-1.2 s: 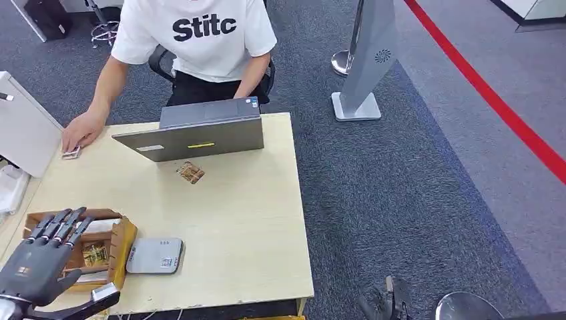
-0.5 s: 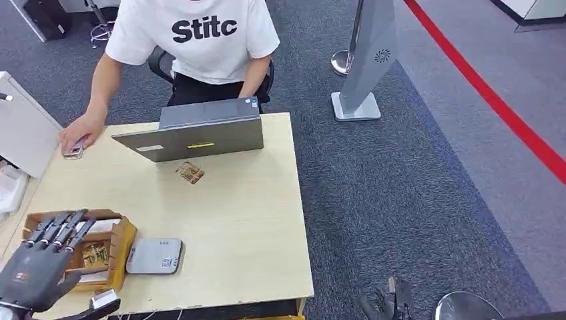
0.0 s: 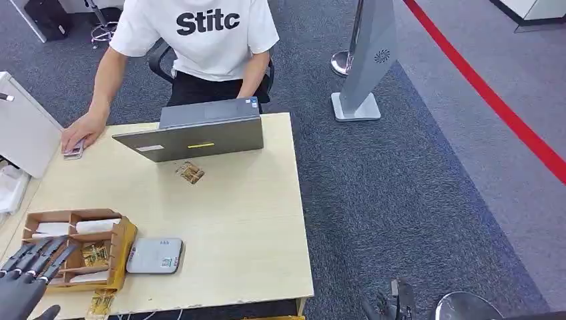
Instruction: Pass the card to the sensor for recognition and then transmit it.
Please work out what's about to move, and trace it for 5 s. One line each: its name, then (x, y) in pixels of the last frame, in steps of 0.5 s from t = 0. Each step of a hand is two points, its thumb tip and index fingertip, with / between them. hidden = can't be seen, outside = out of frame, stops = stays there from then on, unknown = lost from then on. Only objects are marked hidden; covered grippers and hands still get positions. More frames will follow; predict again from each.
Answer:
cardboard box with compartments: (78, 250) (78, 250) (78, 250) (78, 250) (80, 250) (88, 249) (100, 245) stops
grey card sensor: (155, 255) (155, 255) (155, 255) (155, 255) (156, 255) (163, 255) (173, 254) stops
left robot hand: (58, 308)/(74, 245) (56, 301)/(72, 239) (61, 291)/(73, 231) (65, 293)/(74, 235) (67, 296)/(75, 237) (66, 298)/(75, 241) (55, 319)/(65, 275) (42, 319)/(51, 275) (34, 319)/(36, 276) (41, 317)/(31, 265) (58, 306)/(40, 251)
human hand: (86, 145)/(68, 151) (59, 173)/(41, 184) (31, 211)/(11, 227) (27, 255)/(4, 268) (33, 251)/(11, 265) (58, 222)/(33, 238) (64, 177)/(50, 197) (116, 144)/(111, 148) stops

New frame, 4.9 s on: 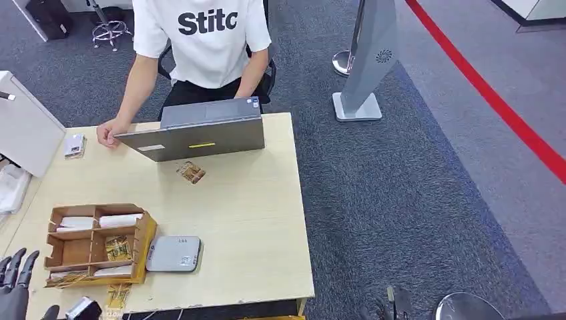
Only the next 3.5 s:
left robot hand: (56, 307)/(37, 252) (67, 302)/(50, 248) (73, 301)/(61, 246) (67, 290)/(65, 263) (65, 284)/(68, 276) (49, 272)/(53, 264) outside outside
human hand: (115, 142)/(111, 147) (115, 142)/(111, 147) (115, 142)/(111, 148) (115, 142)/(111, 148) (115, 142)/(111, 148) (116, 142)/(112, 148) (83, 149)/(73, 158) (15, 153)/(13, 152)

